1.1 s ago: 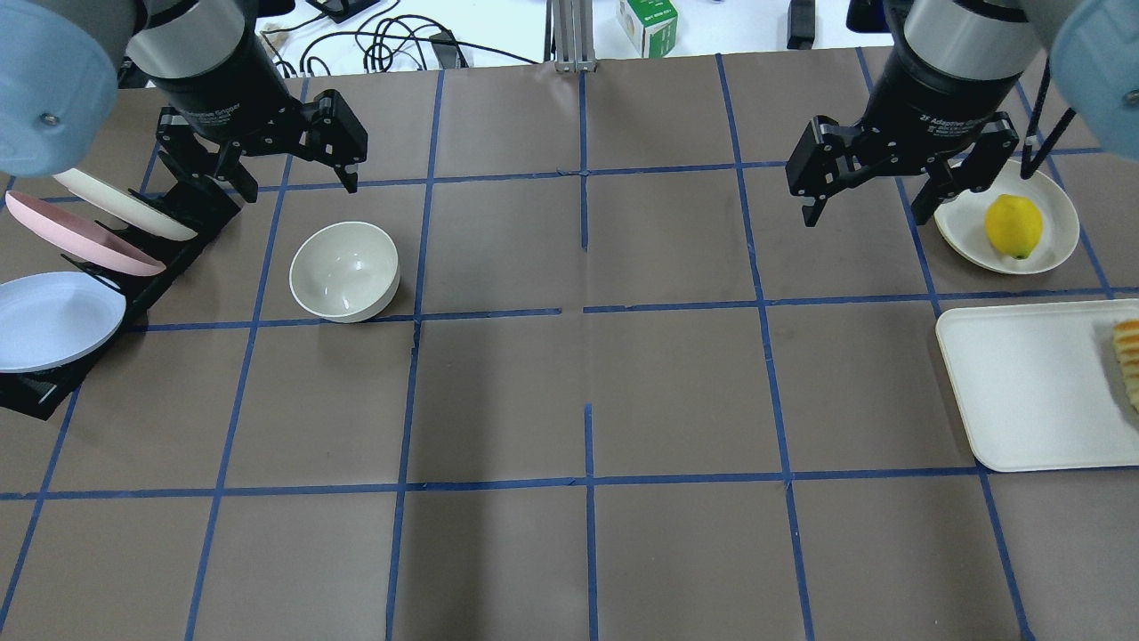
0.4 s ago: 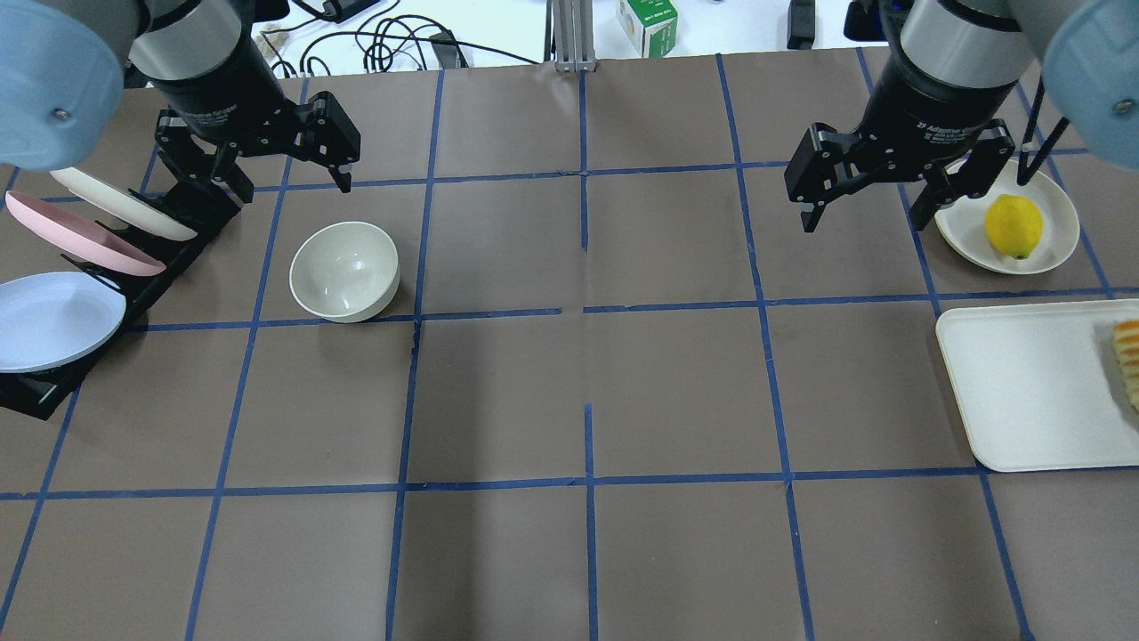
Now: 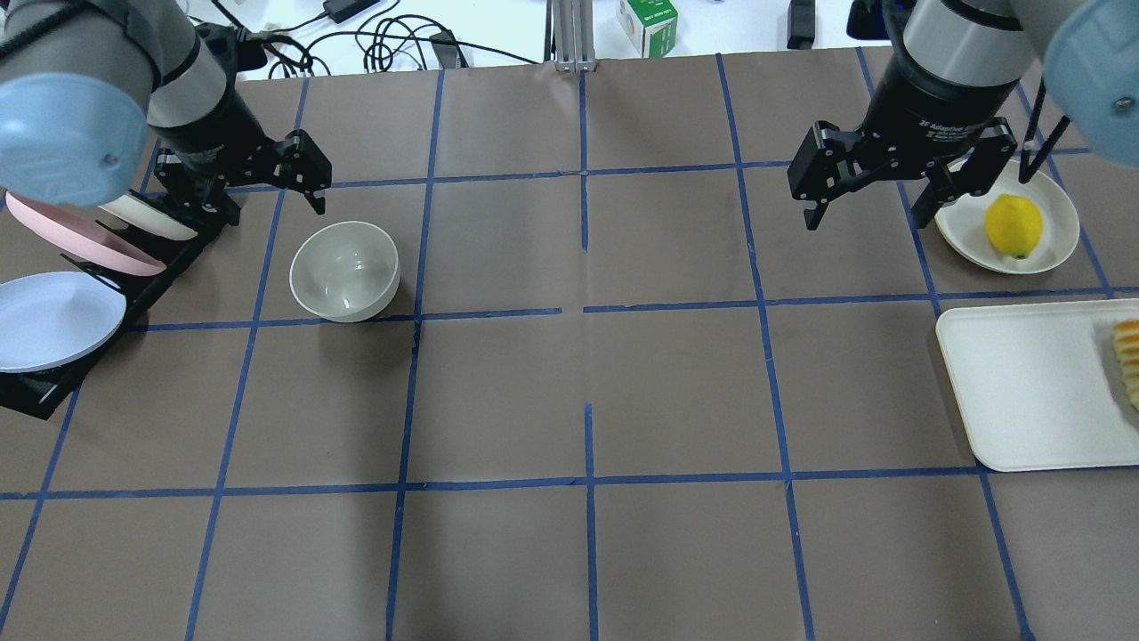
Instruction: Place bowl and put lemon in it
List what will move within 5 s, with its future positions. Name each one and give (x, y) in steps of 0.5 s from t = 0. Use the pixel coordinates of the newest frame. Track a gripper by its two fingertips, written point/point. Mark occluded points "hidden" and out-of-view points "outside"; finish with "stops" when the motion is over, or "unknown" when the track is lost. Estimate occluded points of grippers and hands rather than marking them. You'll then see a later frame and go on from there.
white bowl: (344, 271) (344, 271) (344, 271) (344, 274) (351, 271) (427, 248) (538, 250) (584, 264) (591, 279) stops
yellow lemon: (1013, 226) (1013, 226) (1013, 226) (1013, 226) (1013, 226) (1013, 226) (1013, 226) (1019, 214) (1030, 195) (897, 177) (750, 196)
robot's left gripper: (238, 221)/(315, 211) (246, 256)/(312, 250) (267, 268)/(325, 266) (283, 276)/(320, 276) (305, 282)/(305, 282) (370, 253)/(370, 253) (503, 258)/(503, 258) (542, 285)/(542, 285) (537, 291)/(538, 291) (483, 248)/(538, 239) (373, 207)/(447, 193)
robot's right gripper: (813, 223)/(912, 222) (866, 210)/(962, 215) (947, 186)/(1030, 187) (975, 182)/(1048, 179) (991, 198)/(1060, 193) (989, 213)/(1054, 209) (980, 225)/(1043, 222) (994, 229)/(1040, 226) (1003, 195)/(1054, 194) (880, 173)/(933, 173) (719, 197)/(772, 198)

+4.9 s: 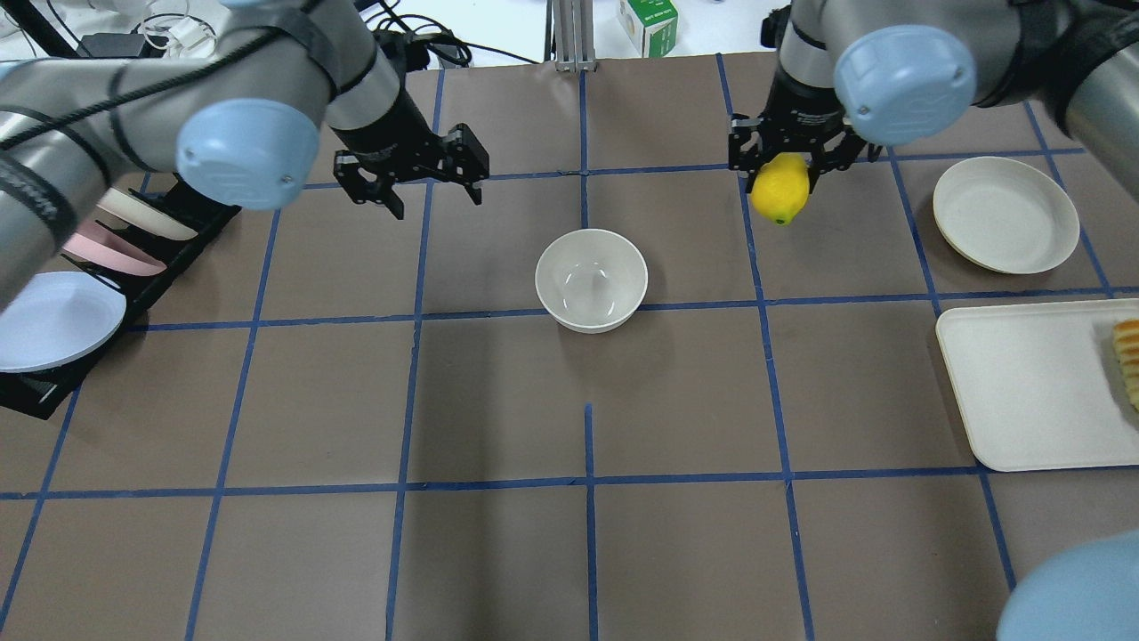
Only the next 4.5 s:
yellow lemon: (780, 189) (678, 217) (607, 245) (600, 256) (595, 271) (592, 281) (590, 286) stops
robot's left gripper: (408, 214)/(478, 200) (308, 199)/(393, 188) (290, 205)/(378, 194) (291, 208)/(379, 198) (296, 213)/(383, 202) (292, 213)/(380, 202) (287, 214)/(376, 204) (284, 216)/(374, 206) (273, 212)/(365, 203) (273, 211)/(365, 202)
robot's right gripper: (753, 189)/(806, 189) (648, 216)/(700, 220) (583, 242)/(631, 245) (575, 260)/(621, 262) (573, 272)/(618, 274) (569, 281)/(613, 282) (568, 284)/(621, 285) (576, 254)/(643, 256) (672, 208)/(750, 216) (787, 202)/(881, 207)

